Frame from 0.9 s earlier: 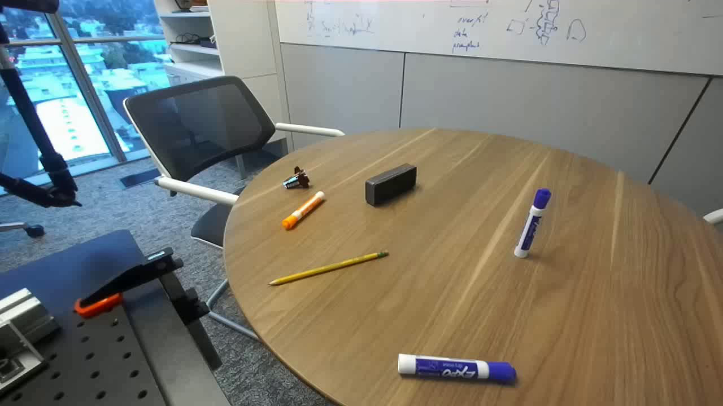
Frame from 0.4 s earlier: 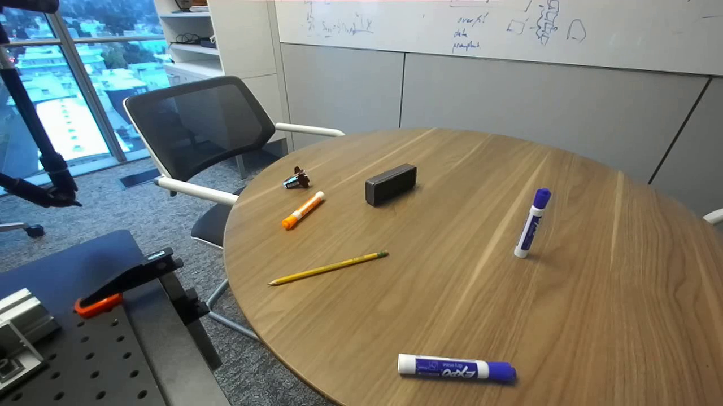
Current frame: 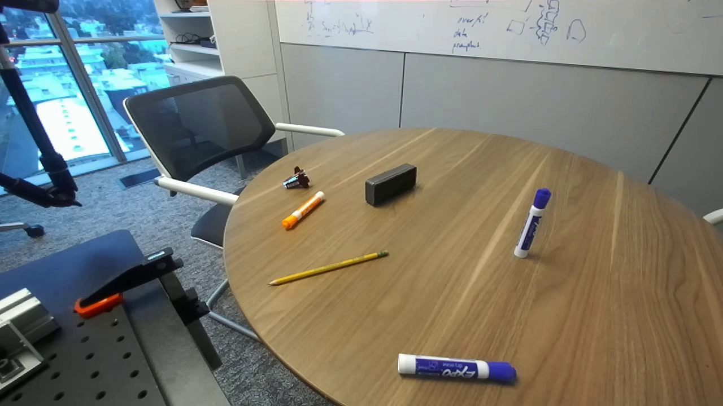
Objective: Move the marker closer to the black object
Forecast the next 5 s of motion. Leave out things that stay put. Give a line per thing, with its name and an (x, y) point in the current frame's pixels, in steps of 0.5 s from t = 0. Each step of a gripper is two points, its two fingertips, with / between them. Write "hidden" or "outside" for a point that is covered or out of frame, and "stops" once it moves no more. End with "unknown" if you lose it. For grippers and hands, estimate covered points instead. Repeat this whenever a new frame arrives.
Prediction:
purple and white Expo marker: (456, 369) (456, 369) (456, 369) (456, 369) (456, 369) (457, 373) (460, 379) (435, 301) (401, 161) (410, 151) (443, 192)
gripper: outside outside outside (432, 264)/(370, 198) (466, 394)/(410, 313) outside/(434, 357) outside/(441, 375) (454, 346)/(443, 333) (405, 162)/(397, 158) (412, 155)/(405, 151) (450, 197)/(442, 193)

